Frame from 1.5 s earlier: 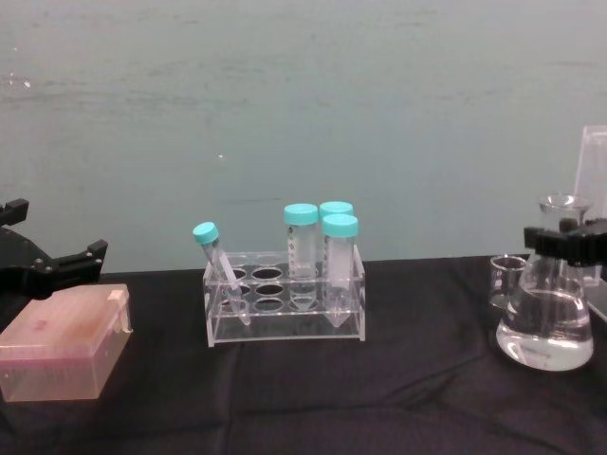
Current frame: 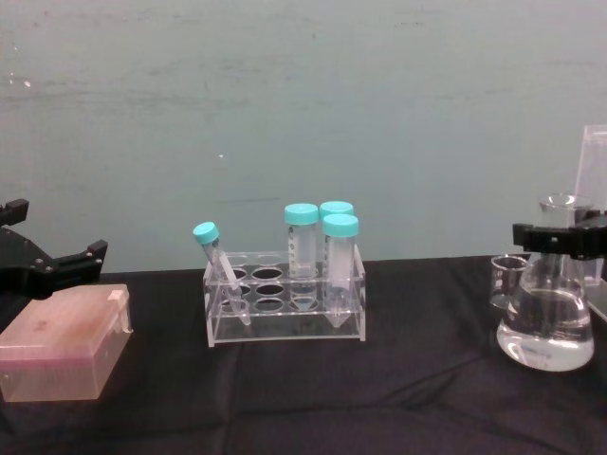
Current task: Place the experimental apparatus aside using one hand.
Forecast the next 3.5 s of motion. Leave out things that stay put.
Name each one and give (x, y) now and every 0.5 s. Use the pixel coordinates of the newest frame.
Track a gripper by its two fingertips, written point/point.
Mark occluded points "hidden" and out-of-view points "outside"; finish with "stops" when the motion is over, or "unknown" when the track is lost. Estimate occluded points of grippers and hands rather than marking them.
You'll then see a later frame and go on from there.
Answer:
right gripper: (517, 234)/(580, 218) (525, 229)/(592, 212) (536, 224)/(604, 208) (538, 219)/(605, 202) (538, 214)/(605, 195) (520, 213)/(587, 190) (484, 218)/(548, 191) (469, 223)/(531, 193)

